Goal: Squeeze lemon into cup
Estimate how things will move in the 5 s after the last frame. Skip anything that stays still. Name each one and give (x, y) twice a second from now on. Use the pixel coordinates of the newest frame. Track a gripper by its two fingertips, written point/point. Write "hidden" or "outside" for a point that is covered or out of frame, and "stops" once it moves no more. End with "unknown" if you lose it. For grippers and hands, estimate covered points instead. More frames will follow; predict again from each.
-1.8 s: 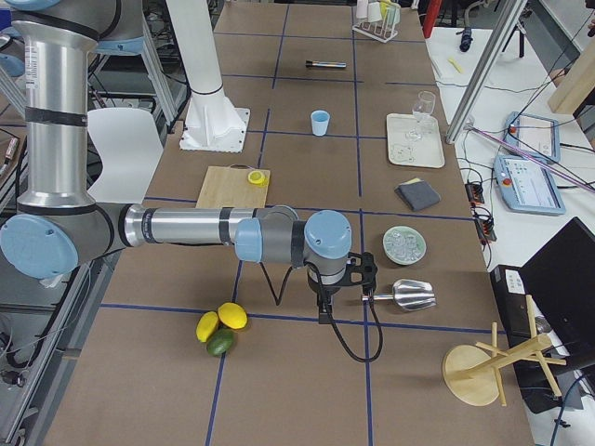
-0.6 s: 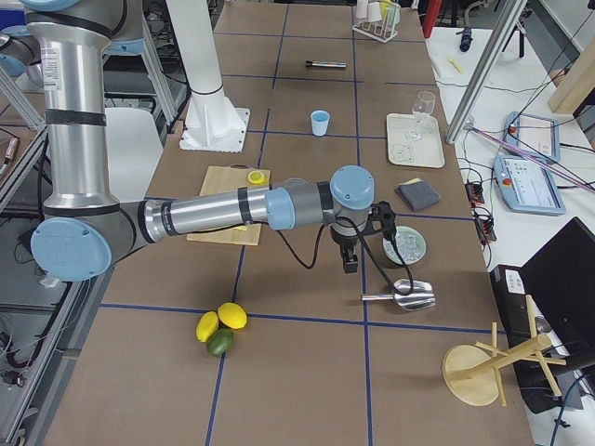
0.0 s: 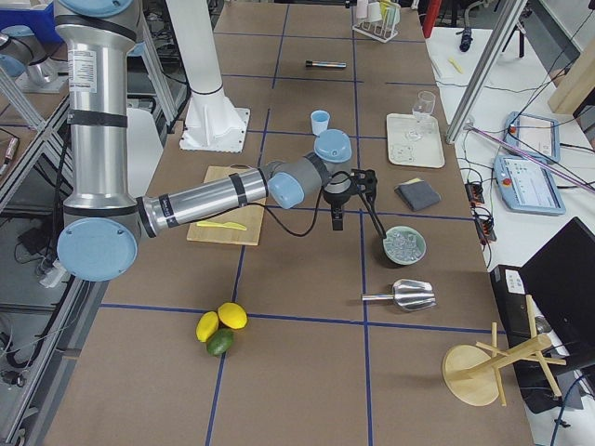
robot's right gripper: (338, 202)/(338, 228) (309, 177)/(306, 200) (278, 159)/(274, 179) (262, 158)/(259, 176) (260, 162)/(257, 179) (260, 168)/(256, 184) stops

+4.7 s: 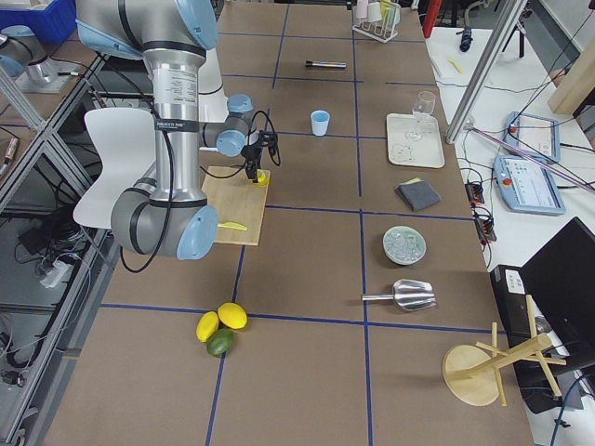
yellow lemon slice: (260, 176) (261, 171) (262, 166) (277, 152) (300, 128) (315, 113) (320, 110) hidden hidden hidden hidden
robot's left gripper: (352, 2)/(349, 9) (352, 2)/(349, 9) (352, 2)/(349, 9) (352, 3)/(349, 10) (349, 11)/(346, 18) (350, 15)/(347, 22) (350, 16)/(347, 23) (350, 17)/(347, 23) (350, 17)/(347, 24) (345, 24)/(343, 30) (331, 25)/(330, 35)
robot's right gripper: (258, 171)/(256, 182) (258, 168)/(256, 179) (260, 162)/(258, 173) (275, 149)/(272, 161) (299, 122)/(295, 133) (318, 107)/(315, 116) (322, 105)/(318, 114) (320, 107)/(316, 116) (323, 103)/(318, 115) (332, 107)/(327, 121) (342, 130)/(342, 146)

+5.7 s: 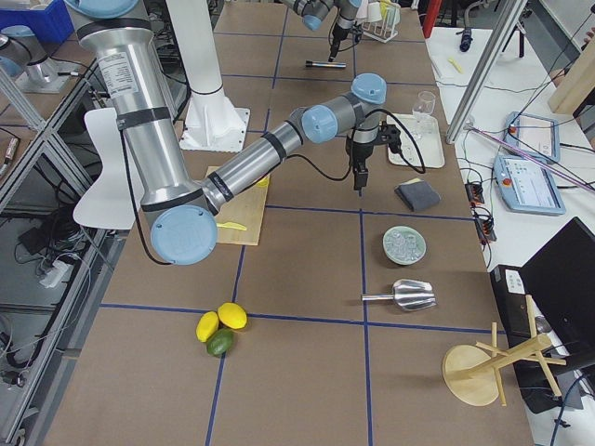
steel muddler with black tip: (325, 64) (325, 64) (326, 64) (327, 63) (327, 62) (335, 51) (346, 36) (349, 33) (350, 35) (339, 45) (331, 56)
robot's left gripper: (331, 50)/(329, 60) (330, 60)/(327, 70) (329, 62)/(327, 71) (330, 61)/(328, 69) (330, 63)/(330, 66) (336, 52)/(336, 55) (353, 31)/(351, 35) (354, 39)/(352, 42) (356, 29)/(354, 32) (344, 38)/(343, 40) (335, 53)/(333, 54)
robot's right gripper: (352, 166)/(356, 188) (353, 178)/(358, 202) (354, 177)/(359, 202) (354, 176)/(360, 201) (355, 175)/(360, 200) (354, 176)/(359, 201) (351, 190)/(354, 216) (343, 218)/(347, 247) (330, 265)/(334, 298) (322, 275)/(325, 309) (322, 274)/(325, 308)

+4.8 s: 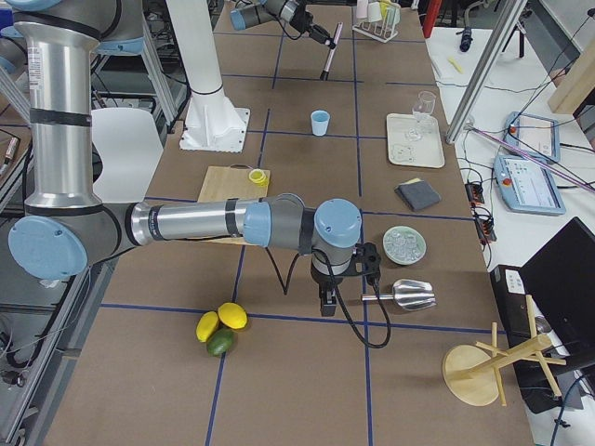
steel muddler with black tip: (332, 51) (330, 64) (329, 77) (329, 85) (328, 92) (327, 98) (326, 102) (333, 83) (341, 64) (335, 54) (325, 45)
robot's left gripper: (337, 45)/(335, 47) (333, 65)/(332, 67) (333, 71)/(331, 74) (334, 80)/(332, 83) (334, 88)/(332, 90) (332, 95)/(330, 98) (329, 98)/(327, 101) (341, 76)/(338, 79) (349, 58)/(346, 60) (349, 42)/(347, 44) (336, 37)/(334, 40)
robot's right gripper: (322, 275)/(325, 308) (323, 274)/(325, 307) (322, 274)/(324, 308) (323, 274)/(325, 308) (323, 273)/(325, 307) (323, 273)/(325, 307) (324, 272)/(326, 306) (323, 272)/(325, 306) (326, 271)/(329, 304) (334, 287)/(338, 321) (342, 289)/(345, 323)

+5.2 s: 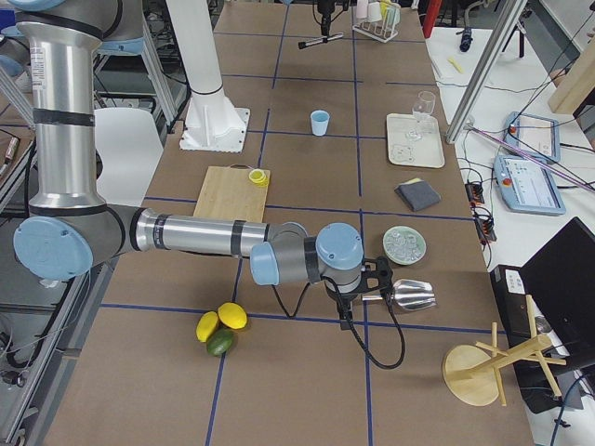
steel muddler with black tip: (321, 41) (313, 51) (315, 57) (320, 64) (322, 67) stops
robot's left gripper: (326, 39)/(325, 42) (315, 50)/(315, 53) (318, 57)/(318, 60) (324, 63)/(324, 67) (327, 64)/(326, 69) (340, 44)/(340, 54) (353, 8)/(352, 16) outside/(339, 3) outside stops
robot's right gripper: (342, 287)/(346, 321) (345, 283)/(349, 316) (346, 277)/(352, 310) (346, 275)/(352, 308) (346, 274)/(352, 307) (347, 272)/(353, 305) (345, 272)/(351, 304) (342, 273)/(347, 306) stops

